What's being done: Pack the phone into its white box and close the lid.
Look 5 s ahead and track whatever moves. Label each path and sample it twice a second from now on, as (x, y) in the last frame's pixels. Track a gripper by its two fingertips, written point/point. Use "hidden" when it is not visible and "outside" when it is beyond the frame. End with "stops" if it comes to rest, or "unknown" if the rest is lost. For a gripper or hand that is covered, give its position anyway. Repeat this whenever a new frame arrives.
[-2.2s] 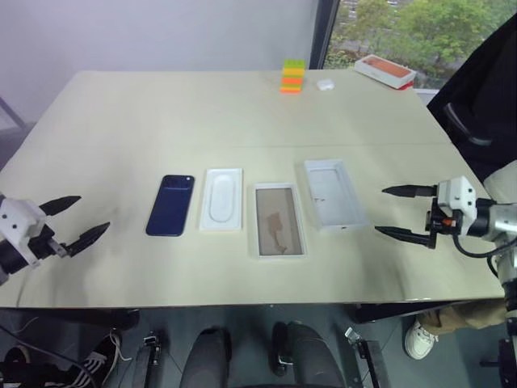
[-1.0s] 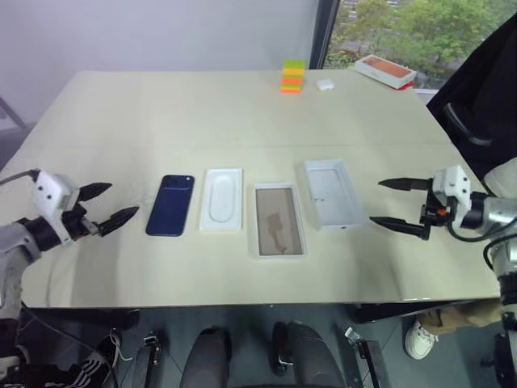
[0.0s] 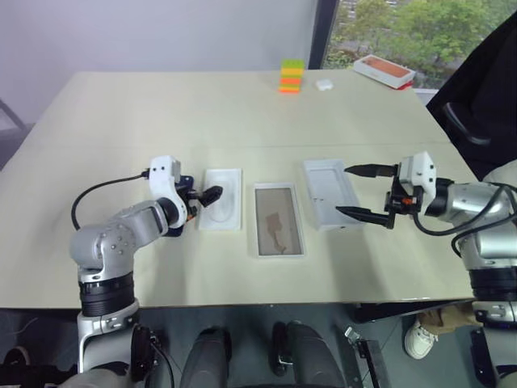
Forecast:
white insert tray: (221, 200) (222, 200) (223, 200) (226, 200) (230, 200) (231, 200) (245, 197) (271, 210) (274, 219) stops
left gripper: (208, 199)/(222, 189) (213, 205)/(225, 197) (218, 205)/(231, 197) (220, 205)/(230, 199) (220, 206)/(224, 203) (217, 206)/(219, 202) (230, 202)/(232, 198) (256, 211)/(261, 207) (255, 212)/(270, 208) (221, 189)/(240, 195) (179, 181)/(202, 200)
right gripper: (343, 170)/(335, 208) (345, 166)/(335, 205) (343, 163)/(332, 201) (341, 162)/(330, 200) (340, 162)/(329, 201) (334, 168)/(325, 206) (319, 190)/(315, 226) (321, 188)/(316, 223) (320, 185)/(314, 220) (298, 190)/(293, 212) (274, 210)/(273, 213)

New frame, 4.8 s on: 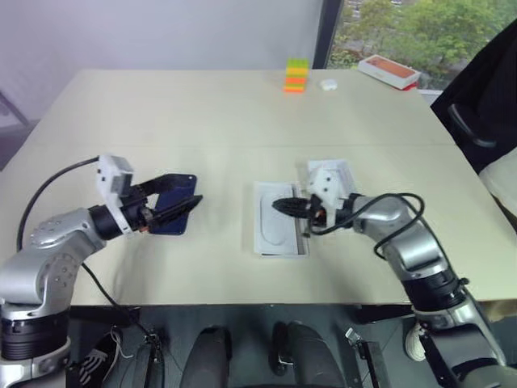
dark blue phone: (170, 205) (170, 205) (170, 205) (170, 205) (169, 206) (168, 206) (165, 208) (173, 207) (182, 207) (187, 209) (191, 210)
left gripper: (179, 178)/(203, 196) (179, 185)/(202, 205) (183, 185)/(207, 203) (186, 182)/(209, 201) (179, 186)/(199, 199) (162, 190)/(174, 195) (148, 195)/(153, 192) (157, 200)/(162, 196) (166, 205)/(172, 200) (172, 207)/(179, 203) (175, 208)/(183, 204)
right gripper: (273, 203)/(272, 205) (275, 221)/(275, 224) (273, 222)/(272, 224) (266, 219)/(265, 221) (262, 214)/(261, 216) (249, 200)/(247, 202) (230, 190)/(229, 192) (219, 200)/(217, 203) (207, 211)/(206, 213) (199, 213)/(198, 215) (202, 213)/(201, 215)

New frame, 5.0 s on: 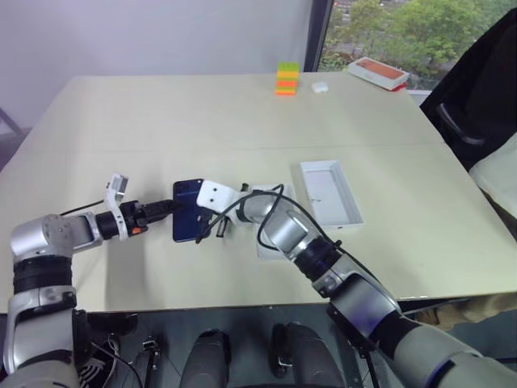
dark blue phone: (191, 210) (191, 208) (189, 206) (189, 206) (190, 207) (200, 204) (221, 197) (264, 208) (271, 213) (282, 219) (284, 221)
left gripper: (175, 208)/(183, 204) (177, 208)/(188, 200) (182, 210)/(191, 202) (186, 212)/(191, 208) (187, 214)/(192, 210) (198, 212)/(202, 208) (217, 205)/(221, 200) (260, 215)/(264, 211) (266, 219)/(270, 216) (270, 220)/(284, 211) (263, 220)/(276, 213)
right gripper: (202, 213)/(201, 215) (203, 212)/(202, 215) (201, 213)/(201, 216) (202, 214)/(201, 216) (205, 212)/(204, 215) (239, 196)/(236, 213) (296, 187)/(290, 226) (324, 184)/(317, 222) (321, 184)/(313, 221) (317, 182)/(308, 219) (312, 181)/(303, 217)

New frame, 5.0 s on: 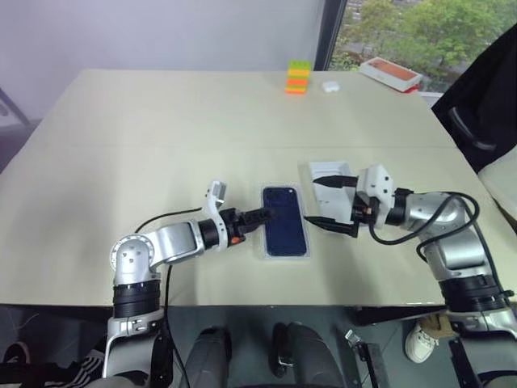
left gripper: (263, 220)/(276, 213) (266, 218)/(279, 210) (262, 216)/(275, 208) (240, 207)/(250, 200) (226, 208)/(232, 204) (237, 213)/(240, 210) (248, 213)/(251, 210) (260, 213)/(263, 210) (265, 213)/(267, 211) (223, 192)/(239, 200) (199, 170)/(220, 184)
right gripper: (312, 181)/(303, 217) (310, 181)/(301, 217) (310, 180)/(301, 216) (307, 188)/(301, 212) (305, 205)/(303, 211) (305, 215)/(305, 217) (308, 216)/(307, 218) (310, 218)/(309, 220) (312, 220)/(311, 222) (330, 179)/(314, 208) (325, 172)/(310, 200)

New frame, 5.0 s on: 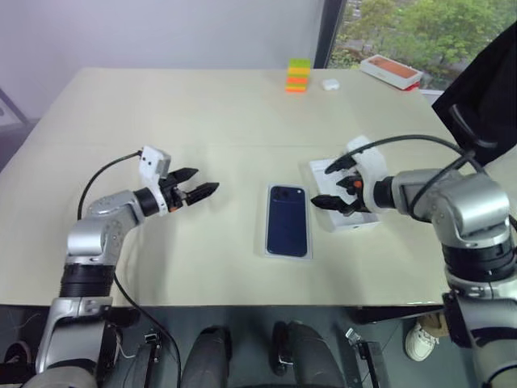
white box lid with blue phone picture: (343, 195) (340, 194) (340, 192) (340, 187) (323, 163) (268, 135) (247, 168) (244, 195) (246, 208) (258, 209) (280, 217)
left gripper: (199, 170)/(220, 184) (209, 176)/(228, 192) (214, 181)/(231, 204) (212, 176)/(230, 204) (205, 170)/(224, 196) (188, 160)/(209, 182) (176, 160)/(196, 176) (204, 182)/(213, 189) (227, 196)/(230, 198) (247, 199)/(250, 201) (264, 202)/(266, 203)
right gripper: (325, 172)/(310, 200) (320, 170)/(306, 206) (319, 178)/(310, 204) (322, 188)/(318, 196) (309, 167)/(305, 172) (265, 142)/(258, 138) (247, 173)/(241, 168) (244, 195)/(238, 190) (247, 206)/(239, 200) (272, 200)/(257, 195) (322, 191)/(310, 201)

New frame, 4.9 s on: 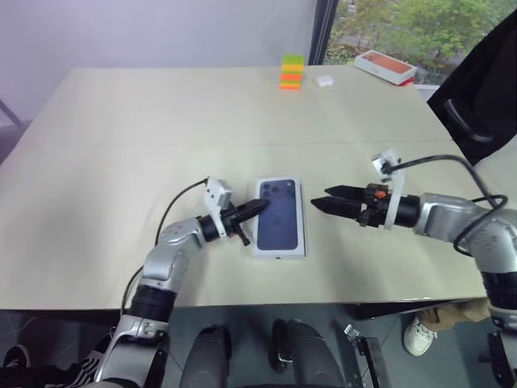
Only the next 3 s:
left gripper: (267, 200)/(269, 202) (254, 206)/(256, 208) (252, 212)/(254, 213) (262, 211)/(263, 213) (263, 209)/(265, 211) (263, 183)/(265, 185) (278, 190)/(280, 192)
right gripper: (324, 190)/(310, 201) (316, 196)/(310, 202) (311, 201)/(309, 203) (312, 203)/(311, 205) (313, 207)/(312, 209) (313, 178)/(312, 179) (297, 188)/(296, 190)

